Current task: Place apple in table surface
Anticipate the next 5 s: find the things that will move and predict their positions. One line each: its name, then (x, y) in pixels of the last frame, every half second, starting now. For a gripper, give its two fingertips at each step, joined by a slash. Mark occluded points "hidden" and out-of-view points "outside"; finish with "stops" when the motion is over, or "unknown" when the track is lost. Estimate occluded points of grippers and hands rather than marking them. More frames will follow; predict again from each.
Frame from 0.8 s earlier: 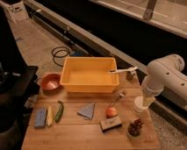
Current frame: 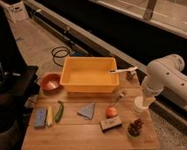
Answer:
red apple: (111, 112) (111, 112) (111, 112) (111, 112) (111, 112) (111, 112) (111, 112) (111, 112) (111, 112) (111, 111) (109, 102)
robot's right gripper: (145, 106)/(141, 89) (145, 106)/(141, 89) (145, 106)/(141, 89) (141, 104)/(135, 87) (126, 105)/(117, 89) (125, 106)/(117, 90) (121, 112)/(114, 97) (115, 115)/(109, 101) (112, 118)/(108, 106) (109, 112)/(109, 110) (109, 102)/(108, 101)

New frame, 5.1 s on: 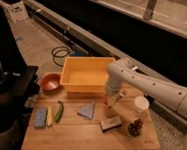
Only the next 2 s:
red apple: (109, 100) (105, 98) (105, 99) stops
robot's right gripper: (107, 100)/(107, 99) (104, 99)/(103, 98) (104, 104)/(101, 97) (106, 108)/(102, 93) (106, 108)/(102, 93)

